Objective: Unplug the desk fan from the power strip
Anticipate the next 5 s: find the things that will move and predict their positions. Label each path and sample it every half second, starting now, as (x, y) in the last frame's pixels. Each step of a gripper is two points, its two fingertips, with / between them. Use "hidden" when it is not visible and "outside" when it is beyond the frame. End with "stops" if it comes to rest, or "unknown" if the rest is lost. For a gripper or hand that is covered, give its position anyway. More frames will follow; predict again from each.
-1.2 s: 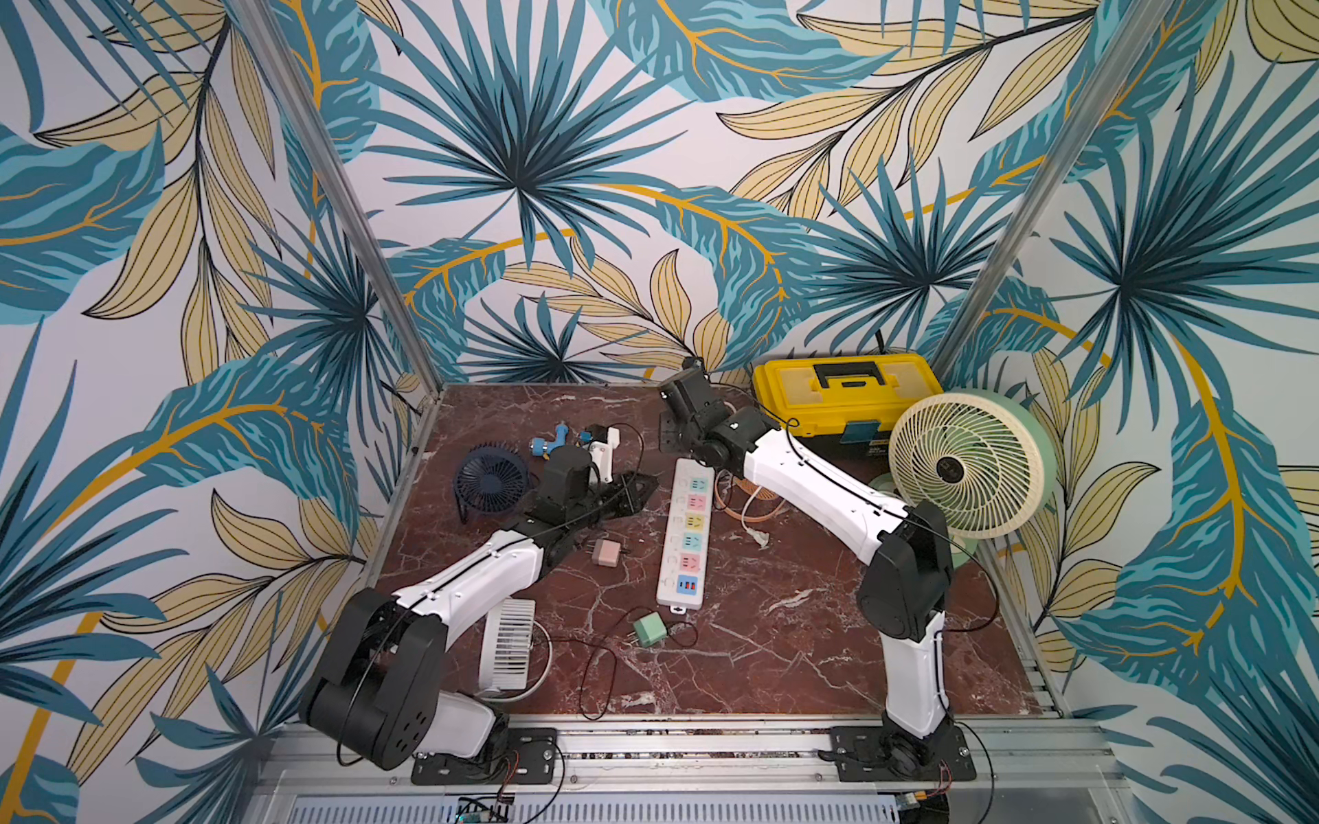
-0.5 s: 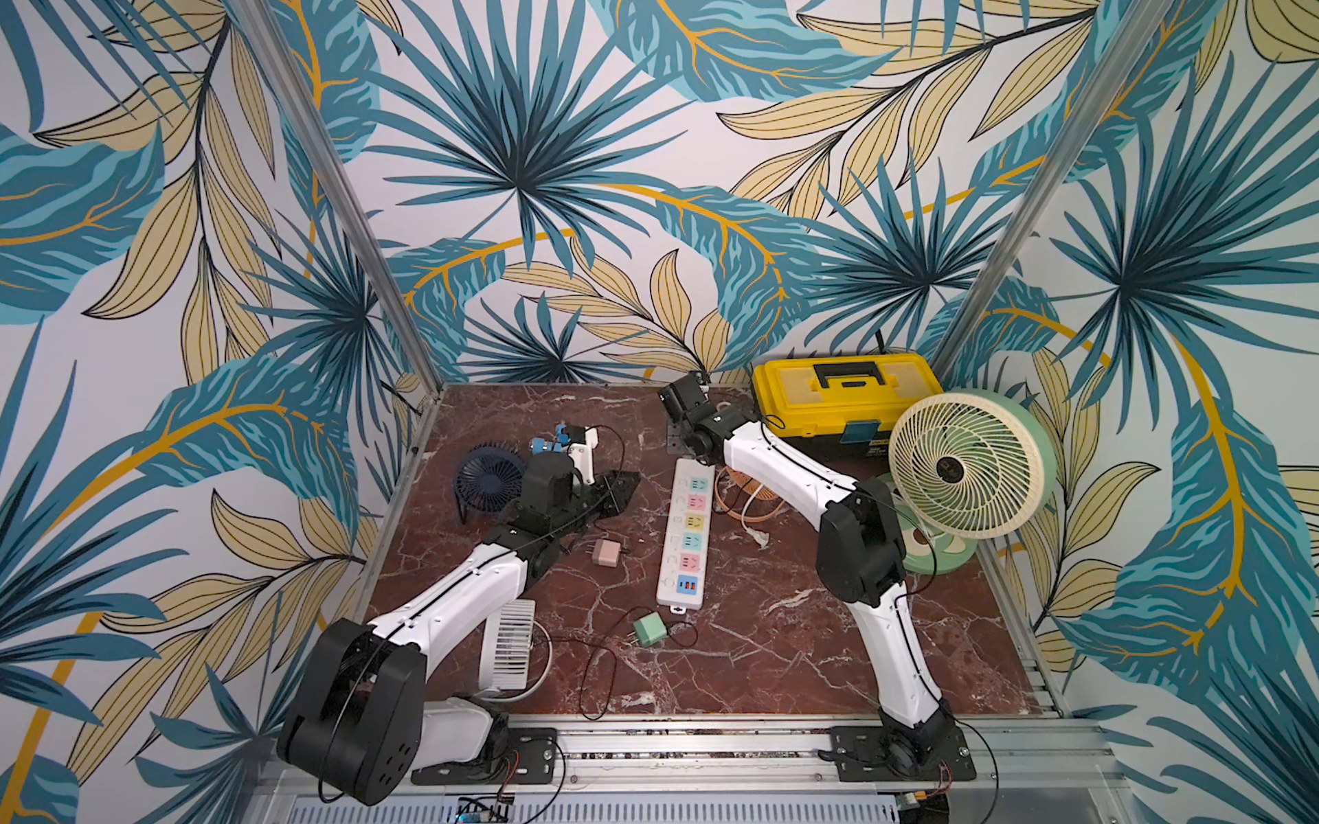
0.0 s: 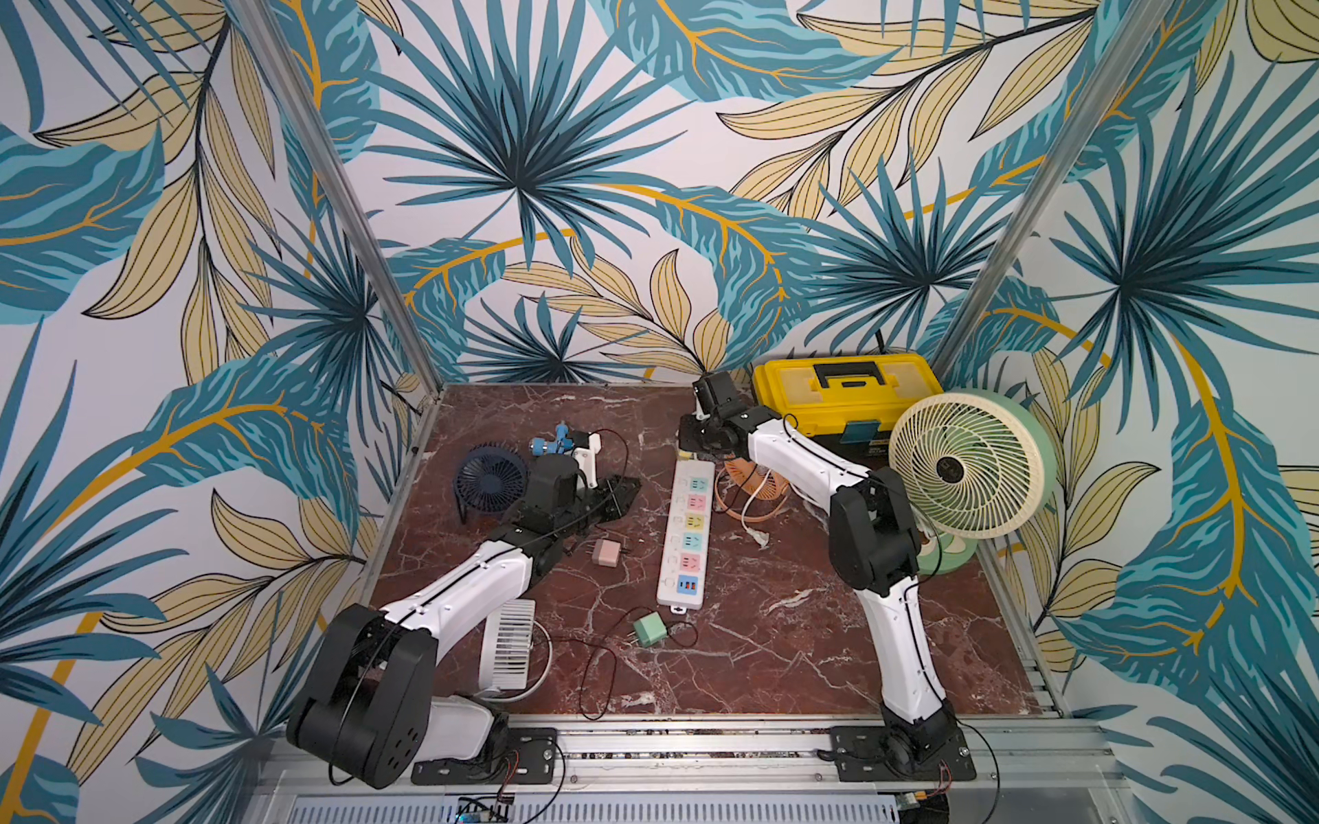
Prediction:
robot's left gripper: (631, 485)/(639, 483) (635, 492)/(643, 489) (636, 487)/(644, 484) (622, 468)/(636, 467) (564, 454)/(584, 455) (516, 464)/(567, 469) (519, 461)/(570, 469) (520, 449)/(571, 459) (531, 457)/(578, 467) (536, 445)/(582, 453) unknown
robot's right gripper: (680, 436)/(692, 437) (656, 442)/(668, 444) (650, 453)/(668, 455) (659, 445)/(684, 446) (722, 469)/(758, 464) (813, 488)/(862, 491) (840, 492)/(891, 501) (837, 485)/(888, 492) (821, 493)/(873, 493) (822, 492)/(874, 492) unknown

